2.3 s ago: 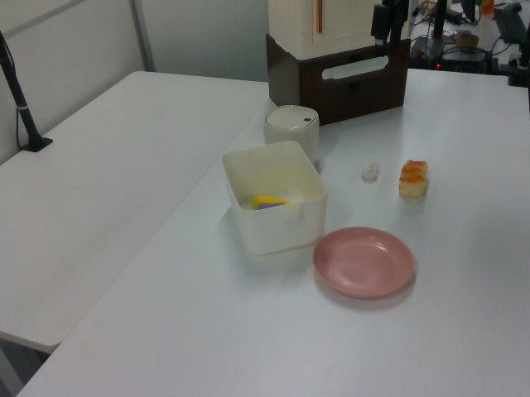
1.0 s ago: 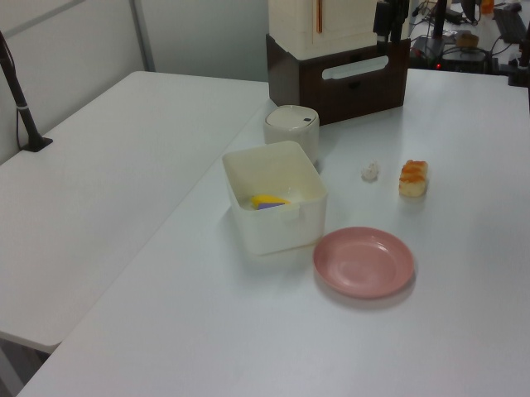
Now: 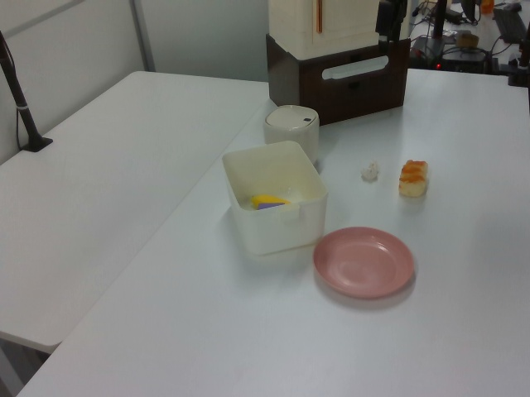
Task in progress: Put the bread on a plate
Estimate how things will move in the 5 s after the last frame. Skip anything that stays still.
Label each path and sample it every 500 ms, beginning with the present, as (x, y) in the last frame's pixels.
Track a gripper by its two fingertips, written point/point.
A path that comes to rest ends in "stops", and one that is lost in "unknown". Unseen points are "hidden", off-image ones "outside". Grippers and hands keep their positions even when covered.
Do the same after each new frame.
gripper: (394, 41)/(383, 53) (393, 41)/(385, 53) (404, 53)/(403, 68) (412, 70)/(414, 89) (416, 78)/(421, 100) (419, 97)/(432, 121) (420, 120)/(441, 142) (420, 136)/(443, 156) (415, 150)/(440, 169) (409, 156)/(434, 175) (411, 166)/(428, 178)

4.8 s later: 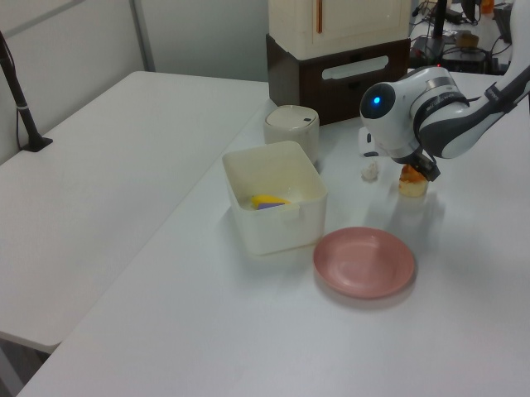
golden bread roll: (413, 179) (412, 178) (406, 163) (410, 149) (397, 172) (376, 219) (364, 252) (360, 256) stops
gripper: (407, 160)/(430, 177) (413, 169)/(424, 176) (409, 156)/(413, 160) (416, 140)/(420, 143) (409, 165)/(412, 169) (377, 220)/(376, 225) (375, 247)/(374, 255) (378, 219)/(379, 256) (367, 144)/(365, 175) (380, 102)/(382, 127) (396, 51)/(390, 68)

